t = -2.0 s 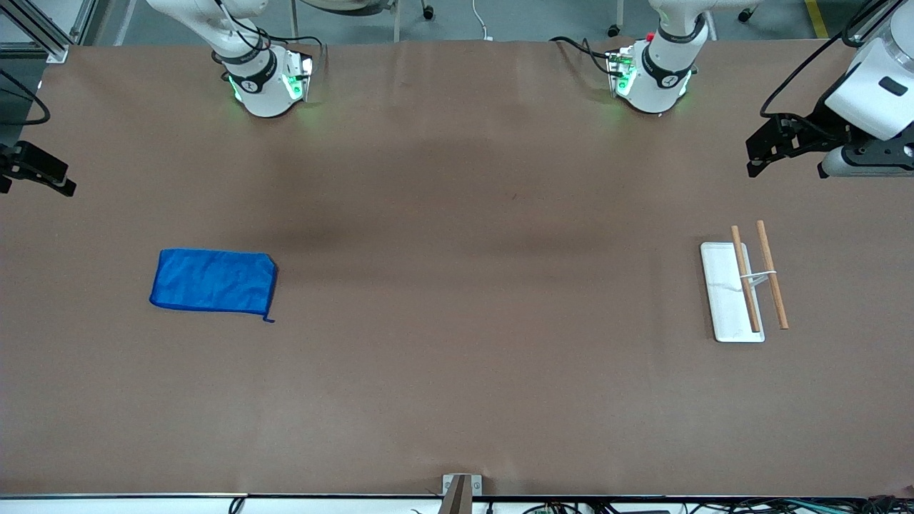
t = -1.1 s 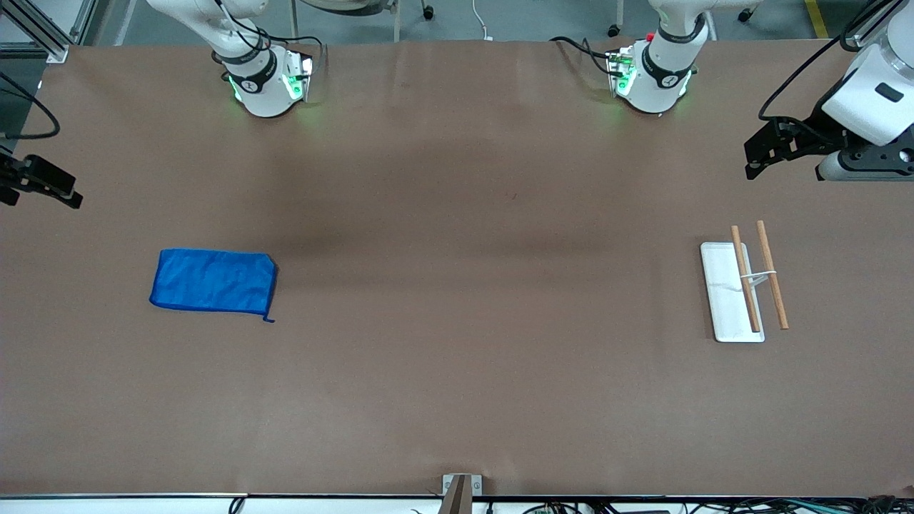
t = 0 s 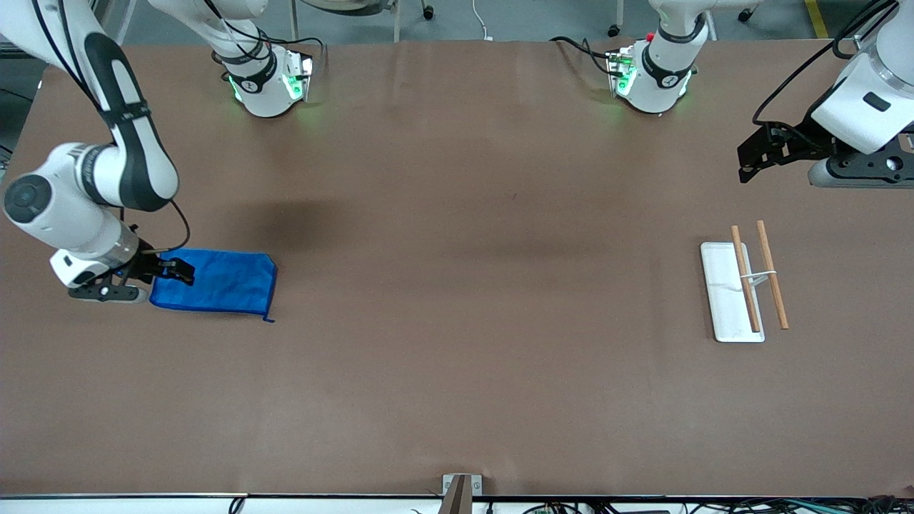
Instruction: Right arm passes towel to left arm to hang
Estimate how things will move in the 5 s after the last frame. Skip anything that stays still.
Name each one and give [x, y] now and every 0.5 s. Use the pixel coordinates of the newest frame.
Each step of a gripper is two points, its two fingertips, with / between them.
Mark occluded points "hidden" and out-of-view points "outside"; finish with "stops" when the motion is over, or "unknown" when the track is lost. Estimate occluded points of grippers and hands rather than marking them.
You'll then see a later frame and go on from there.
blue towel: [213, 281] [213, 281] [213, 281] [215, 282] [250, 280] [286, 278] [330, 269] [407, 235] [478, 204] [484, 198] [488, 194]
robot's left gripper: [742, 179]/[806, 181] [742, 179]/[805, 180] [740, 178]/[803, 180] [739, 178]/[803, 180] [738, 178]/[801, 180] [710, 180]/[770, 186] [632, 181]/[673, 197] [580, 199]/[597, 226] [533, 205]/[534, 233] [514, 204]/[513, 224] [510, 207]/[510, 223]
robot's right gripper: [148, 279]/[187, 281] [178, 282]/[212, 283] [189, 278]/[221, 278] [199, 280]/[214, 280] [204, 280]/[209, 280] [219, 273]/[225, 274] [327, 256]/[333, 257] [409, 222]/[415, 222] [476, 190]/[480, 187] [487, 179]/[491, 175] [484, 178]/[487, 175]

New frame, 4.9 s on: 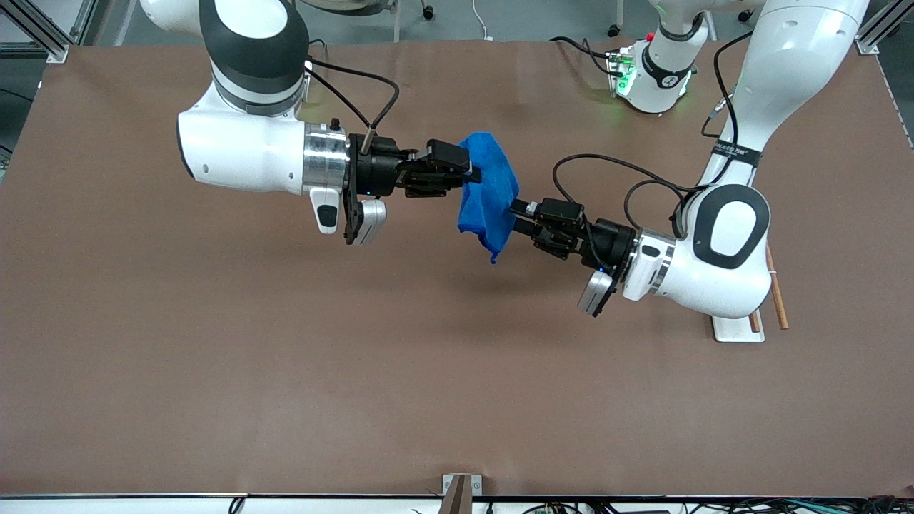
blue towel: [488, 194] [486, 193] [486, 195] [485, 201] [512, 227] [552, 263] [607, 266] [674, 278] [704, 275] [729, 272] [747, 268]
robot's left gripper: [511, 205]/[510, 221] [504, 209]/[503, 222] [501, 211]/[501, 213] [506, 214]/[506, 215] [511, 216]/[511, 217] [549, 234]/[549, 234] [626, 255]/[626, 255] [691, 263]/[692, 263] [727, 265]/[728, 265] [759, 264]/[760, 264] [788, 255]/[789, 255]
robot's right gripper: [484, 178]/[487, 175] [484, 178]/[487, 175] [483, 178]/[487, 175] [478, 183]/[486, 176] [433, 214]/[459, 192] [353, 264]/[386, 248] [191, 277]/[228, 272] [82, 249]/[133, 248] [7, 173]/[63, 176] outside/[47, 157] [0, 166]/[62, 169]

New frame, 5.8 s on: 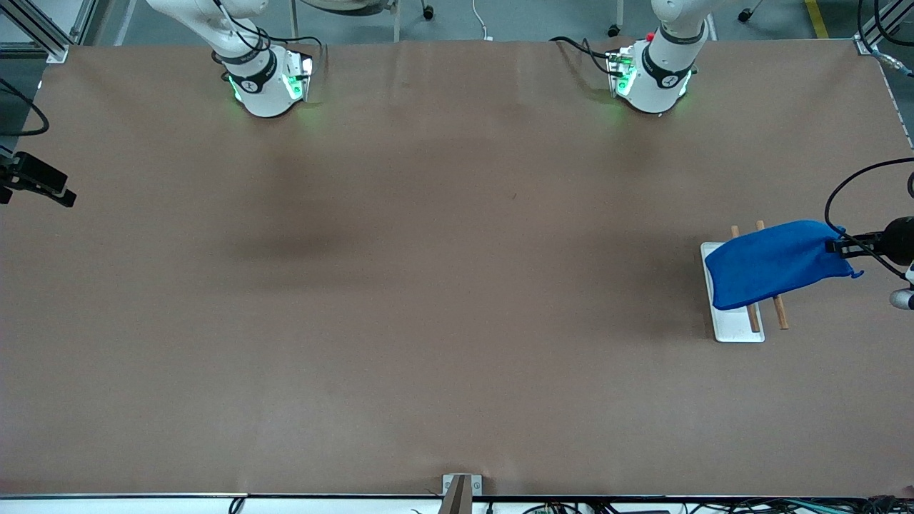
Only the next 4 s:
blue towel: [775, 263] [772, 268] [745, 271] stops
robot's left gripper: [828, 247]/[829, 246] [839, 250]/[843, 250] [840, 258]/[866, 256] [828, 266]/[886, 269] [784, 243]/[850, 253] [782, 199]/[856, 209] [762, 157]/[829, 160] [758, 145]/[825, 146] [753, 148]/[818, 151]
robot's right gripper: [11, 198]/[71, 201] outside/[55, 199] [7, 186]/[69, 188] stops

